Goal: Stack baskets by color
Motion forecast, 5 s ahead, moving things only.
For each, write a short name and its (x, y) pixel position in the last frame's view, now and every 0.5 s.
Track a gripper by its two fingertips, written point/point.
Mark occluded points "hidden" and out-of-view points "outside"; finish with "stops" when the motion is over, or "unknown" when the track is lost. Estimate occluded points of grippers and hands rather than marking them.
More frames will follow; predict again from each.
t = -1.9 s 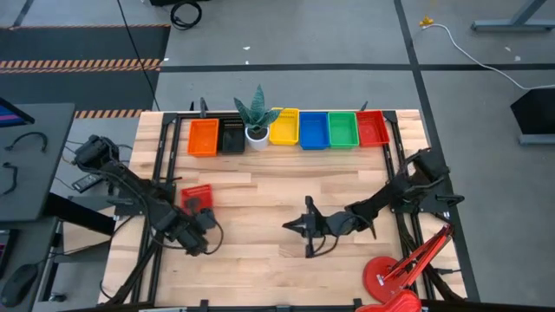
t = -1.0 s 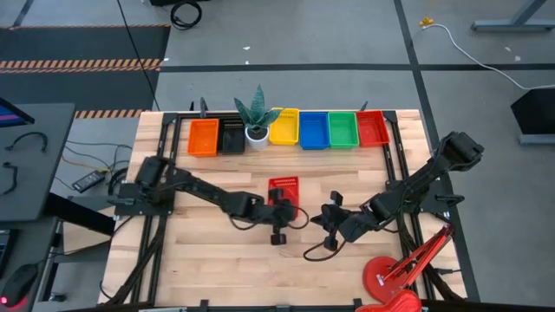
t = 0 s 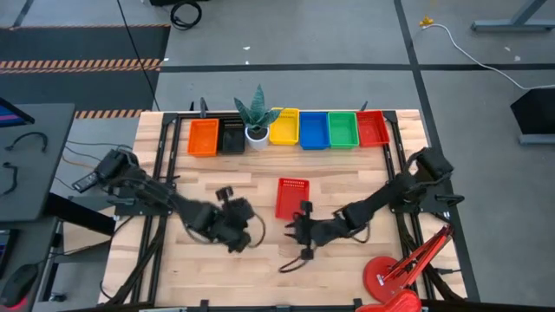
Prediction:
red plastic basket: (292, 199) (296, 190) (302, 177) (301, 175) (305, 172) (330, 160) (370, 133) (377, 121) (375, 123) (375, 129) (375, 130)
robot's right gripper: (285, 234)/(285, 228) (285, 227)/(285, 219) (287, 221)/(287, 221) (303, 197)/(302, 190) (306, 194)/(305, 192) (327, 185)/(327, 184) (369, 157)/(369, 156) (375, 141)/(375, 141) (376, 144)/(376, 143) (374, 150)/(374, 148) (374, 150)/(374, 145)

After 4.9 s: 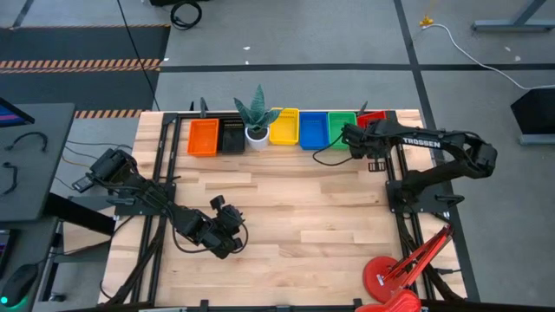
robot's left gripper: (243, 215)/(245, 220) (243, 215)/(245, 220) (243, 215)/(245, 220) (243, 215)/(245, 220) (243, 215)/(245, 220) (243, 215)/(245, 220) (243, 215)/(245, 220) (244, 215)/(246, 219) (244, 215)/(246, 219) (224, 192)/(226, 195) (210, 166)/(210, 166)
robot's right gripper: (374, 150)/(374, 144) (374, 149)/(374, 149) (368, 147)/(368, 147) (370, 148)/(369, 142) (371, 147)/(371, 146) (367, 147)/(367, 146) (368, 149)/(368, 145) (364, 159)/(364, 157) (373, 147)/(373, 147) (361, 156)/(361, 156) (322, 173)/(322, 173)

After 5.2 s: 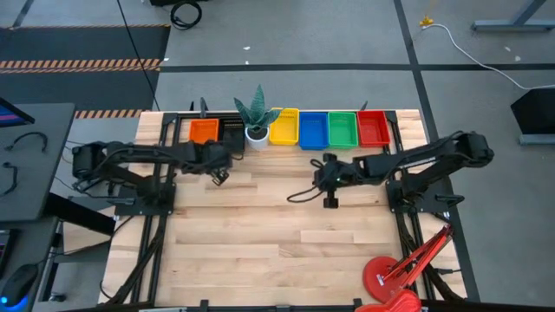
robot's left gripper: (211, 161)/(211, 161) (209, 152)/(209, 152) (208, 158)/(208, 158) (231, 153)/(231, 153) (232, 158)/(232, 158) (236, 183)/(237, 183) (235, 184)/(235, 184) (235, 183)/(235, 184) (234, 181)/(235, 182) (226, 168)/(226, 168) (213, 169)/(214, 169)
robot's right gripper: (313, 183)/(313, 182) (308, 196)/(308, 196) (298, 199)/(298, 198) (287, 202)/(287, 202) (292, 203)/(292, 203) (318, 195)/(318, 194) (330, 187)/(330, 187) (340, 185)/(340, 185) (345, 184)/(345, 184) stops

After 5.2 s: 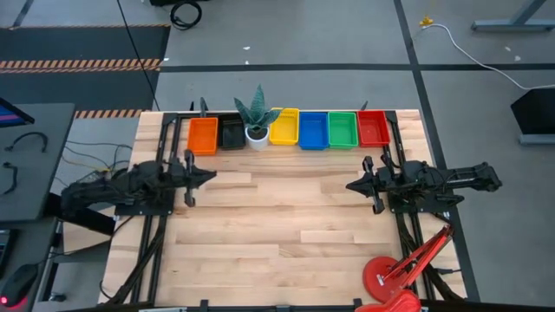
robot's left gripper: (216, 174)/(216, 174) (216, 172)/(216, 172) (217, 172)/(217, 173) (216, 171)/(216, 173) (216, 171)/(216, 173) (216, 184)/(216, 185) stops

